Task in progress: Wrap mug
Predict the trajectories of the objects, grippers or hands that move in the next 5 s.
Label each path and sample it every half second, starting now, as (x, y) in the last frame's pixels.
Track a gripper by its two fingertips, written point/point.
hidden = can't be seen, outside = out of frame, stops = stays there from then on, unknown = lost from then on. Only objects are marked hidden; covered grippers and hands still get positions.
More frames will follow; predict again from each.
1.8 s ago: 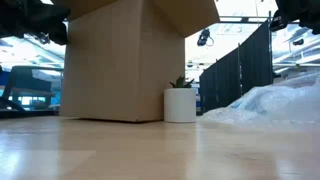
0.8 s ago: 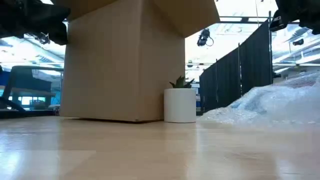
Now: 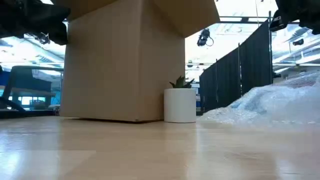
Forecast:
cardboard box: (127, 57) (127, 57) (127, 57) (127, 57) (127, 57) (127, 57) (125, 58) (122, 58) (118, 58) stops
left gripper: (70, 11)/(66, 42) (70, 11)/(66, 42) (70, 11)/(66, 42) (70, 11)/(66, 42) (70, 11)/(66, 42) (63, 4)/(64, 30) outside outside outside outside outside

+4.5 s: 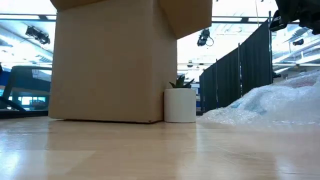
cardboard box: (118, 58) (118, 58) (118, 58) (120, 58) (122, 57) (117, 54) (125, 54) (162, 48) (172, 38) (163, 47) (155, 58)

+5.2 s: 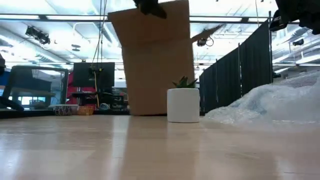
left gripper: (166, 17)/(160, 15) (171, 11)/(166, 10) outside outside outside outside outside outside (74, 37)/(63, 57) (77, 32)/(67, 53) (80, 27)/(71, 48)
right gripper: (270, 30)/(284, 26) (270, 30)/(284, 26) (270, 30)/(284, 26) (270, 30)/(284, 26) (270, 30)/(284, 26) (270, 30)/(284, 26) (270, 30)/(284, 26) (270, 30)/(284, 26) (270, 30)/(284, 26) (275, 22)/(286, 19) (280, 12)/(289, 9)

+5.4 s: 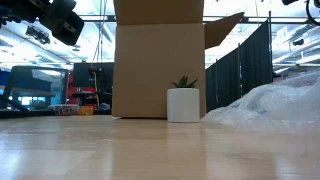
bubble wrap sheet: (279, 106) (279, 106) (279, 106) (279, 106) (279, 107) (277, 109) (271, 109) (256, 103) (237, 101) (229, 103) (205, 112)
left gripper: (83, 22)/(74, 44) (83, 22)/(74, 44) (83, 22)/(74, 44) (80, 11)/(78, 36) (85, 8)/(81, 32) (89, 10)/(82, 32) stops
right gripper: (284, 4)/(291, 1) (262, 8)/(267, 5) (243, 13)/(246, 10) (278, 40)/(264, 36) (286, 84)/(270, 73) (266, 121)/(260, 112) (219, 88)/(220, 84) (208, 103)/(211, 99) (191, 108)/(196, 106) (211, 100)/(212, 99) (196, 113)/(198, 111)

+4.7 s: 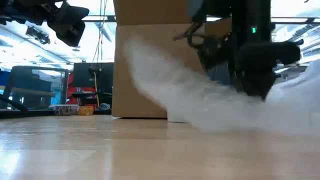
bubble wrap sheet: (233, 101) (187, 119) (187, 123) (181, 130) (174, 138) (170, 136) stops
left gripper: (89, 10)/(82, 31) (89, 10)/(82, 31) (89, 10)/(82, 31) (86, 18)/(82, 34) (84, 26)/(82, 37) (87, 6)/(81, 31) (84, 0)/(80, 31) (101, 51)/(82, 65) (115, 62)/(90, 72) (133, 57)/(105, 65) (145, 52)/(117, 61)
right gripper: (256, 112)/(253, 109) (155, 113)/(162, 112) (203, 91)/(206, 87) (196, 94)/(200, 91) (189, 97)/(193, 94) (143, 113)/(150, 112) (162, 75)/(168, 72) (237, 55)/(240, 51) outside outside outside

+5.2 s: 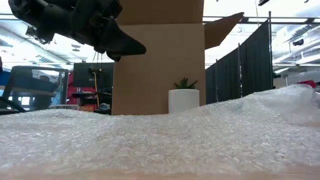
bubble wrap sheet: (169, 136) (169, 136) (169, 136) (169, 136) (171, 137) (172, 138) (173, 140) (173, 141) stops
white mug: hidden hidden hidden (181, 38) (199, 57) (217, 76) (243, 81) (276, 75) (237, 65) (204, 63) (204, 66)
left gripper: (146, 51)/(119, 60) (145, 53)/(117, 64) (108, 71)/(100, 63) (80, 88)/(87, 67) (87, 99)/(92, 86) (93, 111)/(97, 104) (99, 111)/(101, 107) (103, 103)/(106, 98) (111, 95)/(114, 92) (115, 105)/(118, 103) (115, 118)/(119, 117)
right gripper: outside outside outside (182, 13)/(186, 11) (202, 38)/(205, 35) (222, 63)/(224, 58) (251, 70)/(251, 65) (287, 65)/(283, 61) (251, 49)/(251, 45) (230, 50)/(227, 45) (243, 61)/(233, 54)

